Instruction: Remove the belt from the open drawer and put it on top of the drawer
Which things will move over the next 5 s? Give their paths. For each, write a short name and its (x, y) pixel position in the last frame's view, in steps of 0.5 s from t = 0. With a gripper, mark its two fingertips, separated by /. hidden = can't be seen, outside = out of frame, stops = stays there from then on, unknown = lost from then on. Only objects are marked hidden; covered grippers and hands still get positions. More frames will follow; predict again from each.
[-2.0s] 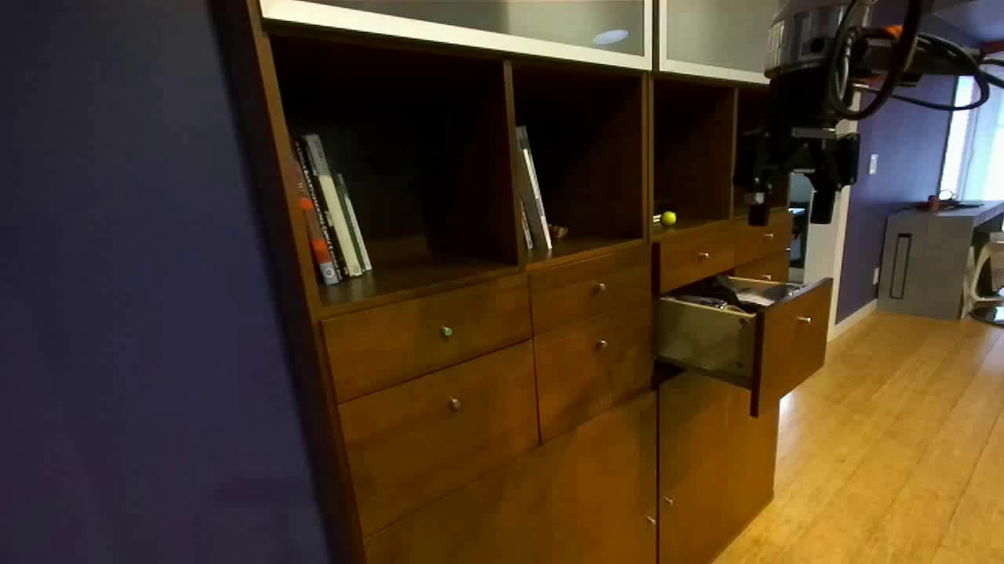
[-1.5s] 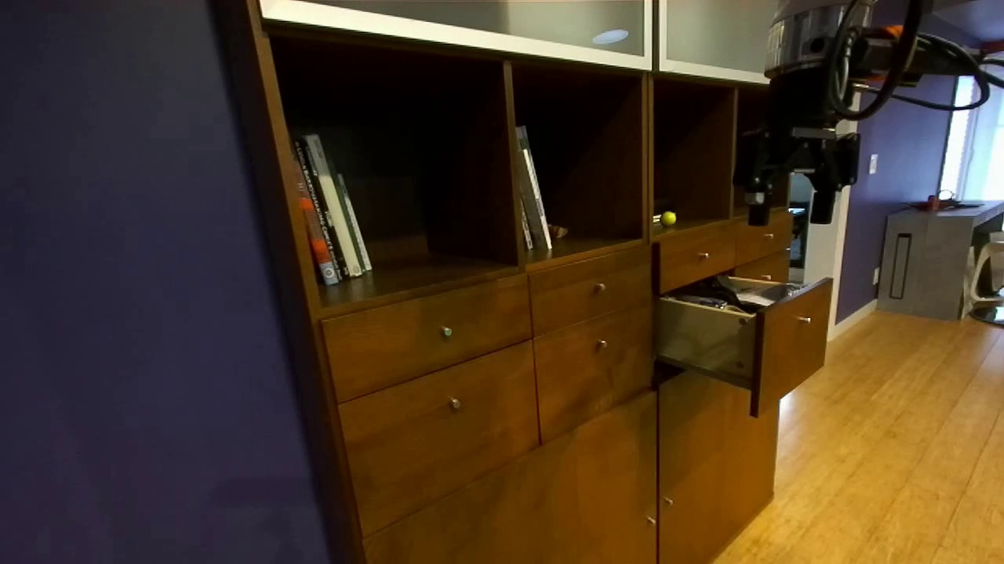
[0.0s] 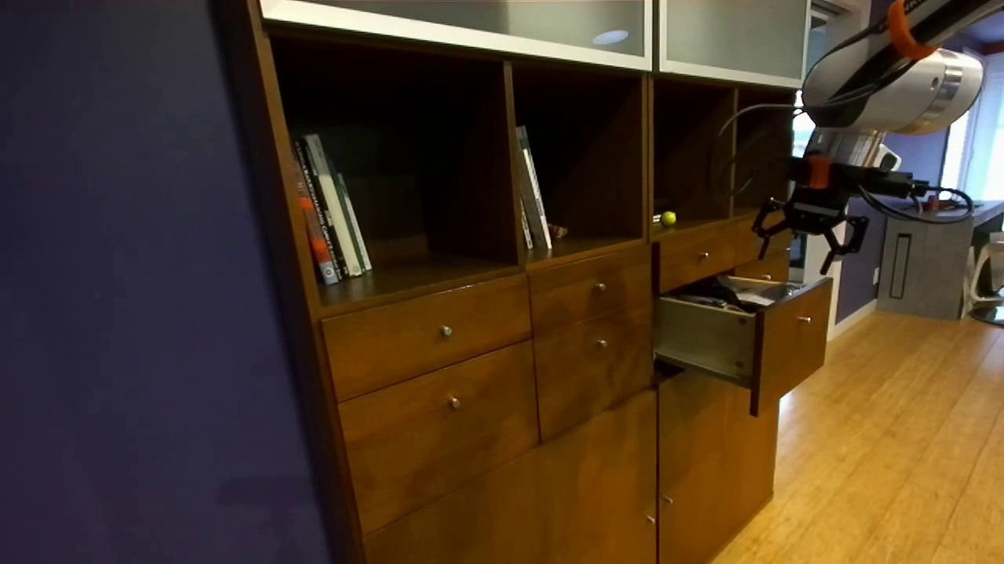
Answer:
dark leather belt: (737, 299) (737, 299) (737, 299) (737, 299) (737, 299) (737, 299) (737, 299) (740, 299) (750, 287) (759, 269) (752, 254)
gripper: (821, 273)/(764, 260) (809, 269)/(754, 255) (784, 276)/(735, 262) (758, 290)/(721, 277) (743, 302)/(719, 294) (737, 311)/(718, 305) (731, 317)/(720, 314) (729, 312)/(726, 311) (728, 269)/(726, 268) (736, 227)/(734, 226) (749, 173)/(748, 171)

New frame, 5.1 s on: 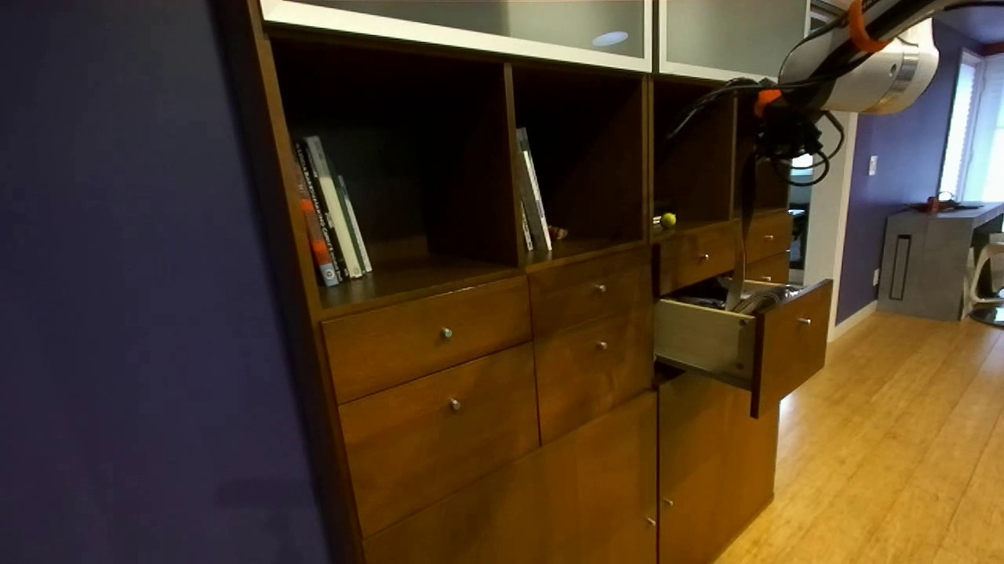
dark leather belt: (748, 251) (750, 251) (756, 254) (759, 267) (759, 272) (758, 280) (756, 288) stops
gripper: (754, 162)/(752, 160) (762, 136)/(761, 134) (758, 179)/(757, 177) (753, 234)/(751, 232) (756, 216)/(754, 215) (780, 248)/(772, 243) (763, 268)/(738, 255) (762, 277)/(727, 262) (760, 289)/(723, 275) (758, 299)/(720, 285) (758, 305)/(720, 291)

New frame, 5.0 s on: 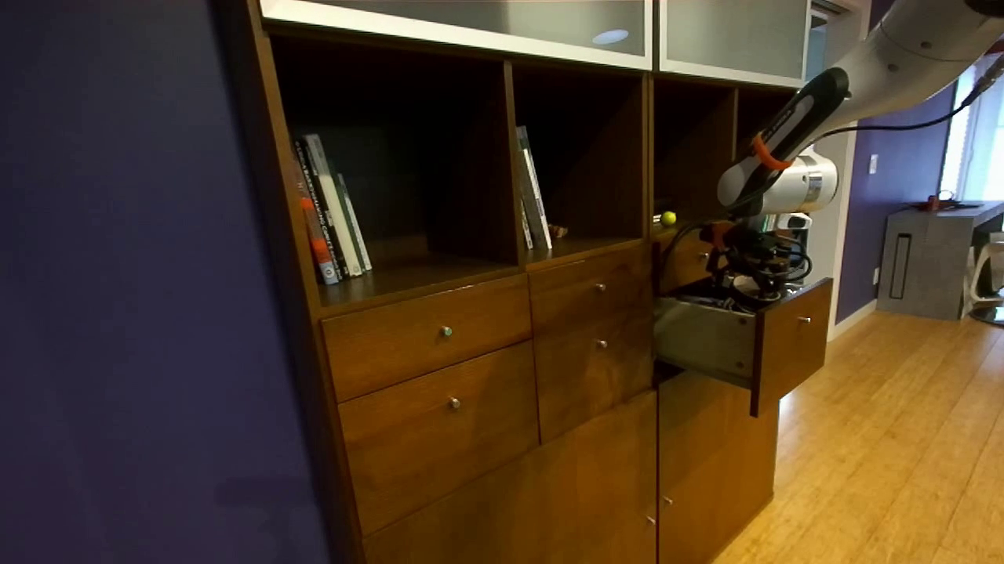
dark leather belt: (756, 290) (755, 291) (753, 291) (753, 279) (753, 264) (748, 243) (742, 221) (725, 180) (710, 184) (705, 198) (706, 201)
gripper: (758, 305)/(720, 291) (754, 311)/(714, 298) (741, 312)/(720, 305) (740, 310)/(732, 307) (740, 268)/(732, 266) (730, 209)/(722, 206) (729, 214)/(721, 211) (708, 169)/(701, 167) (690, 175)/(683, 173) (690, 189)/(683, 187) (695, 195)/(678, 192)

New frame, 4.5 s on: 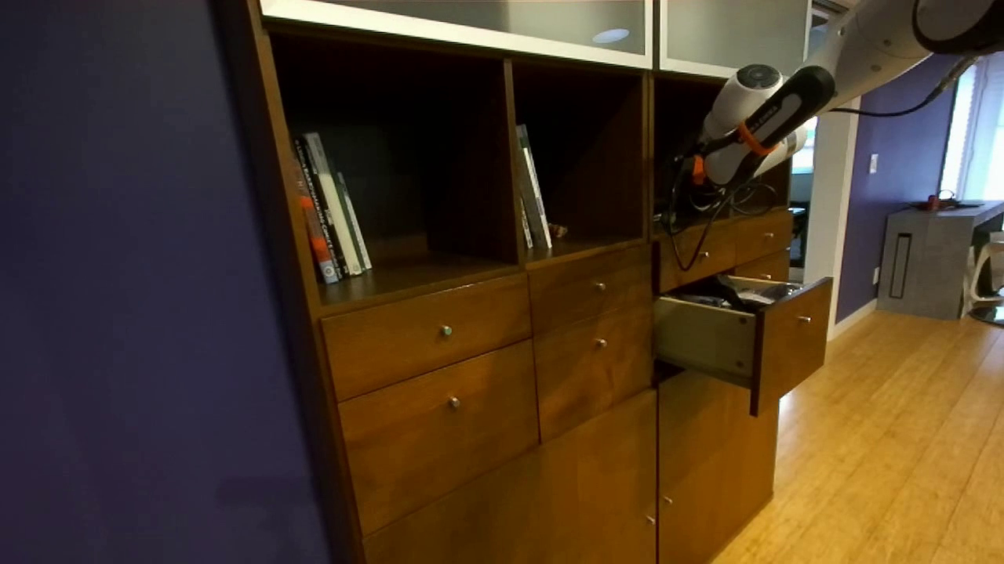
dark leather belt: (704, 197) (706, 201) (708, 205) (709, 208) (714, 209) (727, 225) (747, 264) (753, 273) (758, 282) stops
gripper: (690, 188)/(683, 186) (694, 195)/(679, 192) (701, 189)/(669, 182) (692, 179)/(659, 170) (697, 191)/(664, 183) (710, 182)/(675, 175) (712, 191)/(678, 184) (726, 220)/(710, 218) (732, 223)/(730, 223) (755, 213)/(730, 214) (786, 187)/(737, 194)

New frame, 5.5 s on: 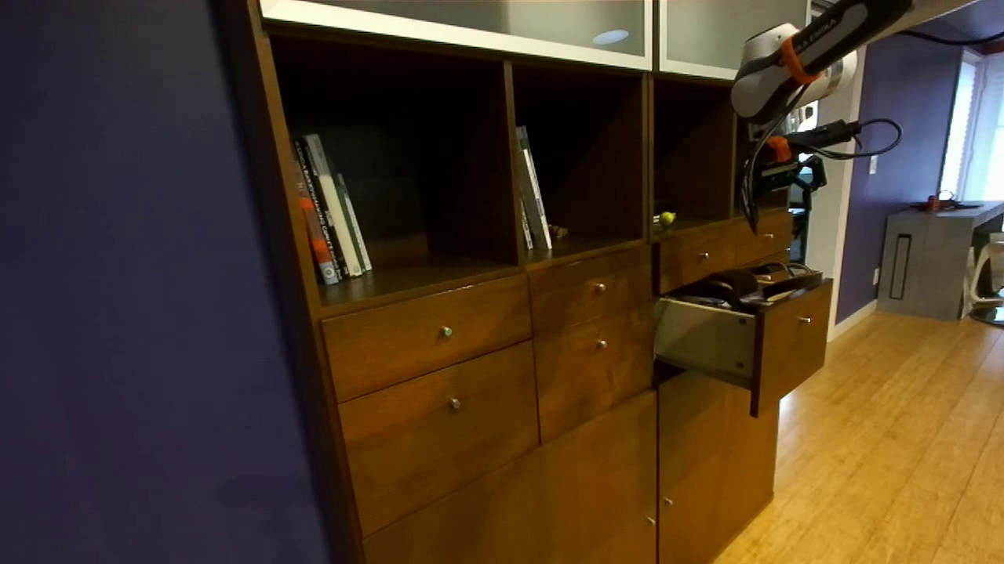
dark leather belt: (759, 284) (759, 284) (759, 284) (759, 284) (759, 284) (761, 284) (762, 282) (759, 266) (748, 252) (734, 257) (733, 263)
gripper: (806, 209)/(759, 220) (798, 215)/(752, 227) (762, 254)/(724, 268) (751, 264)/(718, 278) (749, 271)/(719, 285) (744, 282)/(726, 289) (741, 275)/(740, 275) (745, 221)/(745, 221) (726, 179)/(726, 179) (720, 185)/(720, 185) (700, 190)/(700, 190)

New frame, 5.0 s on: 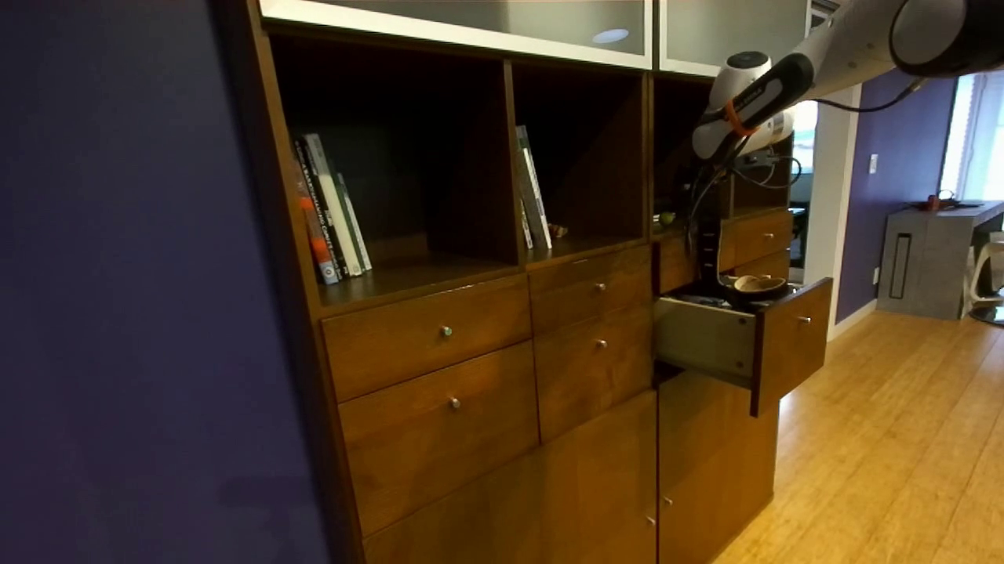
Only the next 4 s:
gripper: (700, 190)/(700, 190) (685, 194)/(685, 194) (679, 204)/(677, 205) (692, 207)/(673, 210) (704, 207)/(672, 214) (702, 212)/(670, 216) (704, 207)/(671, 207) (698, 196)/(666, 192) (705, 191)/(671, 189)

